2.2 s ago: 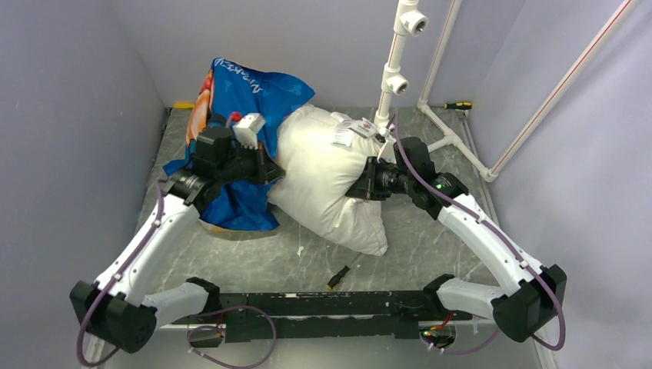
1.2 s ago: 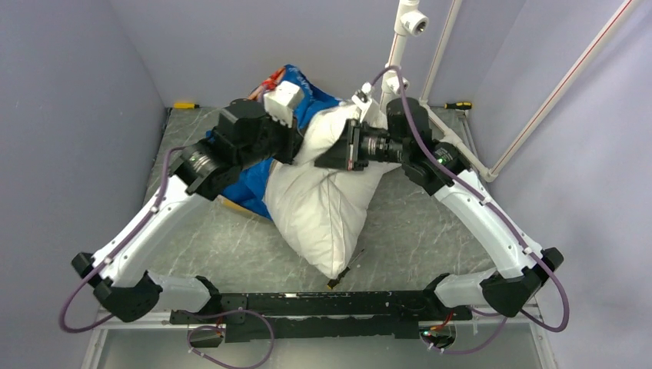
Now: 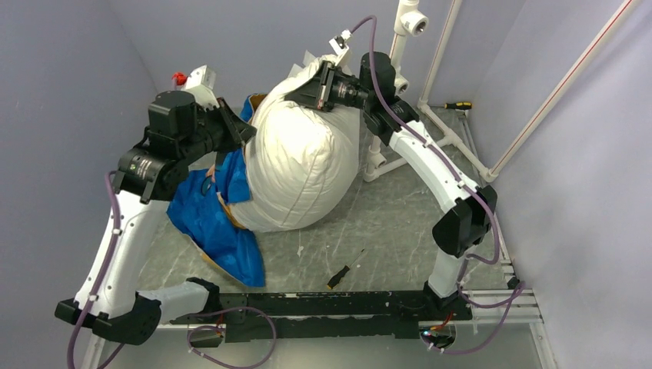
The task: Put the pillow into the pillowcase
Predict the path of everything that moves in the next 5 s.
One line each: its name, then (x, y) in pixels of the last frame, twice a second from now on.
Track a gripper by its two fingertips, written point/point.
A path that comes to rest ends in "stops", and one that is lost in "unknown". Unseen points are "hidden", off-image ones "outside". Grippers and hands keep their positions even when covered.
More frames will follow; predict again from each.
white pillow: (300, 153) (303, 154) (304, 155) (314, 141) (314, 160) (326, 116) (326, 72) (302, 89) (268, 115) (253, 130) (236, 142)
blue and orange pillowcase: (226, 199) (227, 200) (226, 202) (221, 202) (212, 225) (231, 206) (262, 146) (264, 153) (261, 169) stops
robot's left gripper: (255, 130)/(256, 130) (232, 159)/(260, 156) (248, 187)/(248, 187) (286, 121)/(286, 121) (282, 150)/(283, 150) (299, 115)/(299, 115) (305, 70)/(305, 70) (293, 137)/(293, 137) (191, 146)/(225, 148) (248, 164)/(267, 162) (229, 172)/(229, 172)
robot's right gripper: (285, 99)/(286, 99) (295, 107)/(296, 107) (296, 105)/(296, 105) (307, 83)/(308, 83) (302, 94)/(303, 95) (302, 64)/(303, 64) (302, 8)/(302, 8) (257, 76)/(257, 75) (225, 118)/(225, 118) (209, 136)/(210, 136) (232, 114)/(241, 112)

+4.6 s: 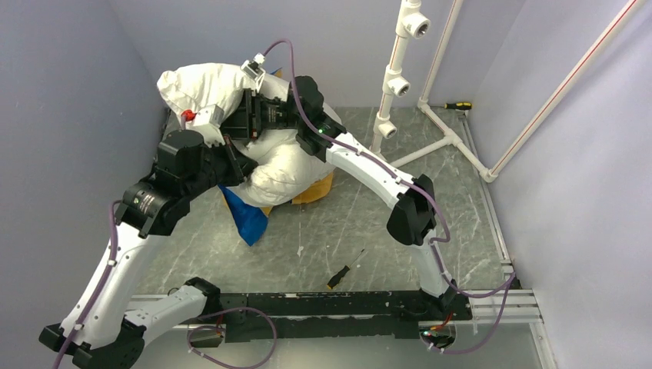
white pillow: (251, 133) (229, 146) (204, 189) (199, 212) (196, 216) (196, 215) (203, 208) (212, 199) stops
blue and orange pillowcase: (263, 169) (266, 165) (257, 161) (256, 159) (258, 159) (259, 159) (267, 158) (279, 159) (290, 166) stops
robot's left gripper: (257, 164)/(257, 164) (202, 181)/(202, 181) (111, 194)/(150, 176) (198, 141)/(232, 143) (250, 162)/(262, 164) (243, 170)/(246, 170) (249, 163)/(249, 163) (255, 139)/(255, 139) (249, 137)/(270, 138) (281, 154)/(301, 168) (267, 151)/(267, 151)
robot's right gripper: (211, 134)/(213, 133) (263, 92)/(277, 91) (292, 144)/(314, 144) (294, 147)/(312, 149) (290, 155)/(303, 152) (291, 169)/(303, 164) (287, 149)/(288, 149) (279, 122)/(279, 122) (297, 135)/(308, 135) (298, 142)/(310, 142) (303, 157)/(320, 157)

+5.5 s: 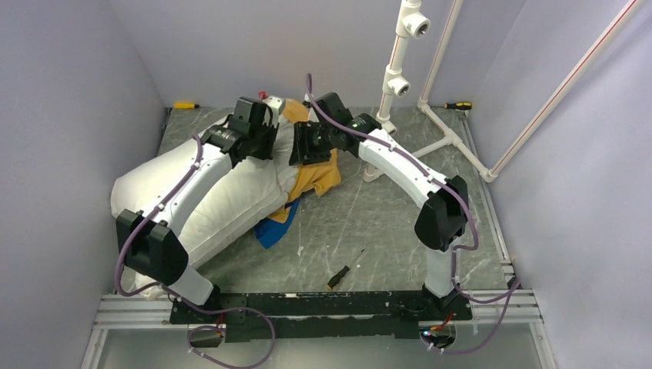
white pillow: (212, 200) (212, 200) (204, 191) (197, 186) (199, 184) (204, 183) (209, 179) (209, 174) (171, 198) (177, 197) (178, 197)
blue and orange pillowcase: (295, 168) (295, 168) (288, 173) (293, 180) (293, 174) (289, 159) (285, 140) (282, 123) (285, 182) (293, 184) (295, 185)
robot's left gripper: (269, 151)/(269, 151) (270, 152)/(270, 152) (267, 139)/(267, 139) (265, 142)/(265, 142) (261, 148)/(261, 148) (260, 147)/(260, 147) (235, 115)/(235, 115) (216, 117)/(216, 117) (211, 144)/(211, 144) (226, 153)/(226, 153) (219, 154)/(219, 154)
robot's right gripper: (292, 162)/(304, 162) (302, 157)/(303, 157) (271, 134)/(271, 134) (272, 139)/(277, 142) (296, 135)/(319, 135) (299, 154)/(299, 154) (271, 95)/(272, 95) (254, 94)/(255, 93) (260, 171)/(275, 158) (307, 178)/(331, 171) (314, 187)/(337, 179)

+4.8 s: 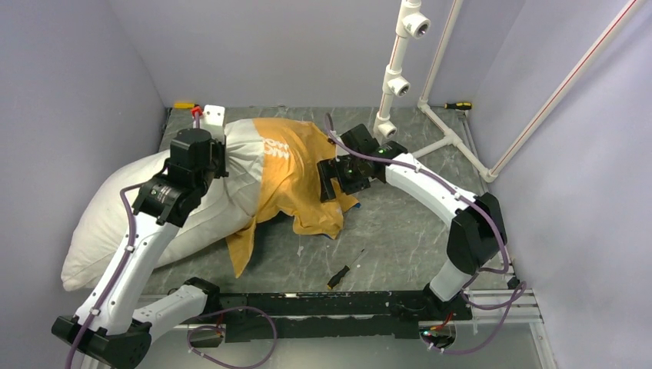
white pillow: (177, 197) (180, 198) (180, 200) (180, 200) (180, 200) (180, 200) (181, 200) (179, 198) (184, 192) (211, 188) (226, 198)
blue and orange pillowcase: (293, 184) (297, 186) (299, 191) (300, 191) (300, 191) (300, 191) (300, 191) (298, 186) (297, 167) (312, 162) (322, 176)
robot's left gripper: (217, 153)/(217, 153) (228, 155)/(228, 155) (235, 160)/(235, 160) (237, 160)/(237, 160) (240, 160)/(240, 160) (240, 161)/(240, 161) (241, 163)/(241, 163) (242, 164)/(242, 164) (237, 132)/(237, 132) (269, 145)/(269, 145) (249, 133)/(283, 140)
robot's right gripper: (322, 200)/(346, 193) (293, 126)/(315, 116) (275, 160)/(281, 158) (271, 154)/(273, 153) (267, 156)/(275, 155) (273, 156)/(285, 154) (276, 162)/(277, 162) (267, 153)/(267, 153) (240, 119)/(240, 119) (265, 126)/(265, 126) (295, 164)/(295, 164)

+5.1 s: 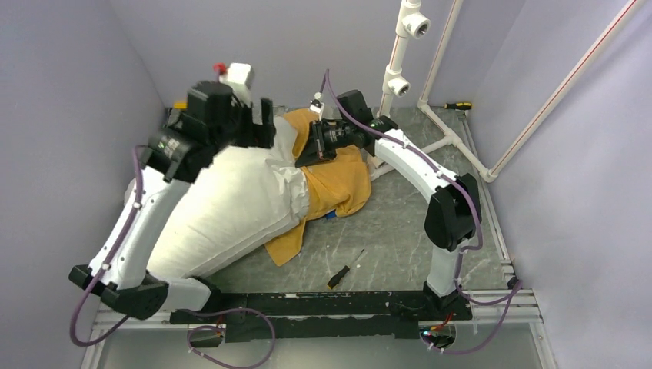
white pillow: (228, 200) (228, 206) (219, 202) (213, 199) (212, 201) stops
blue and orange pillowcase: (324, 178) (325, 178) (313, 173) (306, 163) (301, 162) (300, 166) (300, 165) (297, 161) (293, 156) (294, 159) (301, 170)
robot's left gripper: (242, 126)/(277, 131) (283, 172)/(292, 170) (276, 143)/(276, 143) (247, 119)/(247, 119) (249, 154)/(249, 154) (247, 161)/(247, 161) (247, 164)/(247, 164) (241, 150)/(241, 150) (223, 137)/(223, 137) (241, 141)/(241, 141) (217, 160)/(248, 156)
robot's right gripper: (296, 165)/(296, 165) (299, 161)/(299, 161) (257, 149)/(257, 149) (248, 124)/(248, 124) (265, 155)/(276, 154) (251, 162)/(269, 147) (261, 170)/(267, 164) (252, 148)/(252, 148) (217, 130)/(217, 130) (224, 143)/(224, 143) (245, 148)/(245, 148)

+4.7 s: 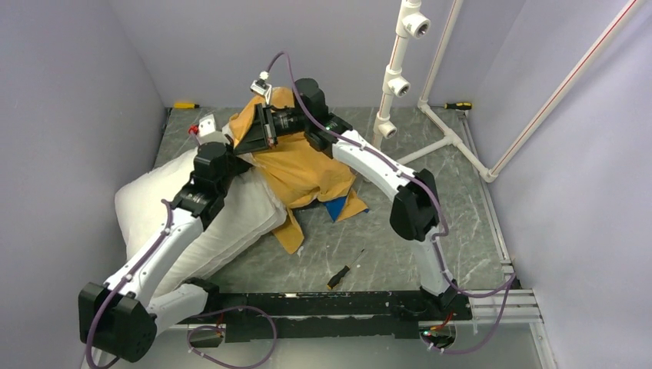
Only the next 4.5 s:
blue and orange pillowcase: (296, 164) (305, 174) (311, 176) (316, 177) (311, 171) (295, 162) (303, 171) stops
robot's left gripper: (244, 149)/(246, 148) (211, 173)/(245, 169) (234, 162)/(246, 158) (268, 155)/(268, 155) (289, 143)/(289, 143) (268, 148)/(268, 148) (224, 171)/(239, 154) (239, 166)/(246, 149) (259, 152)/(259, 152) (250, 145)/(250, 145)
robot's right gripper: (233, 152)/(233, 152) (249, 149)/(249, 149) (266, 149)/(266, 149) (271, 131)/(271, 131) (251, 124)/(251, 124) (234, 161)/(234, 161) (253, 190)/(253, 190) (251, 188)/(251, 188) (246, 175)/(246, 175) (259, 161)/(268, 159)

